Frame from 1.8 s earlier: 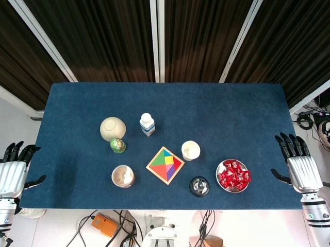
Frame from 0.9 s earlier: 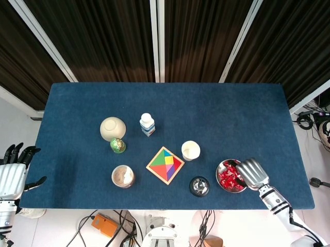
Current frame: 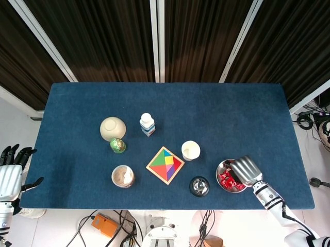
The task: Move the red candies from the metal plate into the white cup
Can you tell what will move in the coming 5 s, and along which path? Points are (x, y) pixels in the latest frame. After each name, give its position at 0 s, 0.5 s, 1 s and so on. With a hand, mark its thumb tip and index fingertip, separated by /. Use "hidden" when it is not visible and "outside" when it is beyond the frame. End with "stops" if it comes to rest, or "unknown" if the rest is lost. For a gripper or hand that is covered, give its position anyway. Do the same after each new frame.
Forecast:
red wrapped candy: (229, 170) (204, 155) (194, 155) (189, 155) stops
red wrapped candy: (235, 178) (235, 178) hidden hidden (235, 178) (235, 177) (234, 174) (217, 164) (192, 153) stops
right robot hand: (230, 171)/(225, 164) (206, 156)/(202, 147) (200, 154)/(192, 141) (212, 161)/(202, 146) (236, 175)/(228, 161) (237, 179)/(229, 165) (237, 176)/(230, 164) (219, 166)/(213, 156) (195, 157)/(188, 147) (202, 155)/(192, 141) (231, 175)/(222, 159)

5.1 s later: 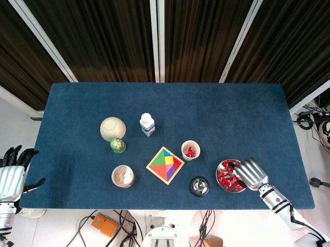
red wrapped candy: (229, 181) (229, 181) (229, 178) (225, 163) (203, 153) (190, 150) stops
red wrapped candy: (224, 173) (224, 173) (224, 173) (224, 173) (224, 173) (224, 173) (224, 173) (225, 172) (225, 170) (211, 160) (193, 151)
right robot hand: (238, 181)/(229, 164) (235, 184)/(227, 168) (233, 181)/(226, 169) (226, 165)/(221, 154) (204, 155)/(199, 144) (196, 152)/(189, 140) (218, 163)/(210, 149) (229, 172)/(222, 160) (226, 173)/(220, 161) (212, 163)/(207, 151) (196, 153)/(190, 141)

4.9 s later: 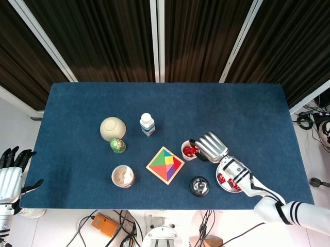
red wrapped candy: (221, 179) (221, 179) (221, 179) (221, 178) (222, 178) (221, 175) (214, 160) (199, 152) (192, 150) stops
right robot hand: (195, 153)/(190, 142) (197, 151)/(189, 137) (228, 179)/(220, 164) (225, 182)/(217, 168) (225, 182)/(217, 168) (225, 177)/(220, 166) (218, 162)/(214, 152) (200, 152)/(196, 143) (197, 150)/(191, 138) (224, 169)/(215, 153) (239, 185)/(232, 168)

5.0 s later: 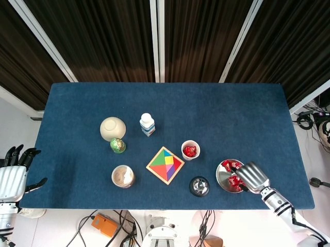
red wrapped candy: (234, 181) (233, 180) (230, 173) (201, 151) (188, 151) stops
red wrapped candy: (235, 165) (235, 165) hidden hidden (235, 165) (235, 165) (235, 165) (234, 166) (233, 166) (230, 163) (209, 155)
right robot hand: (239, 185)/(232, 168) (234, 185)/(226, 170) (232, 177)/(225, 163) (201, 156)/(195, 143) (191, 154)/(183, 142) (216, 158)/(208, 142) (233, 170)/(227, 153) (236, 172)/(230, 155) (235, 171)/(229, 155) (231, 167)/(226, 153) (210, 158)/(204, 145)

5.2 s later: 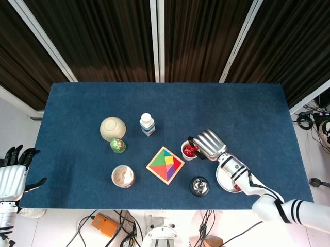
red wrapped candy: hidden hidden (227, 166) (227, 166) (227, 167) (226, 168) (219, 162) (202, 152) (192, 149) stops
right robot hand: (195, 152)/(189, 139) (195, 151)/(187, 136) (227, 162)/(220, 148) (232, 170)/(225, 155) (231, 171)/(223, 158) (229, 171)/(222, 159) (220, 165)/(216, 153) (203, 156)/(199, 143) (195, 153)/(188, 139) (208, 158)/(201, 142) (238, 168)/(233, 150)

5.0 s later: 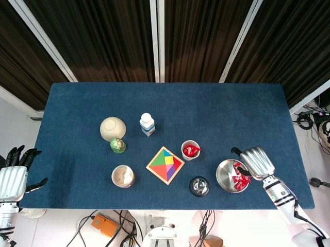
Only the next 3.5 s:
red wrapped candy: (238, 168) (238, 168) (238, 168) (237, 168) (228, 164) (196, 152) (188, 149) (188, 148)
right robot hand: (238, 168)/(232, 150) (246, 172)/(241, 155) (240, 175)/(234, 158) (237, 172)/(233, 158) (228, 168)/(223, 155) (197, 156)/(193, 143) (192, 153)/(186, 140) (209, 146)/(203, 133)

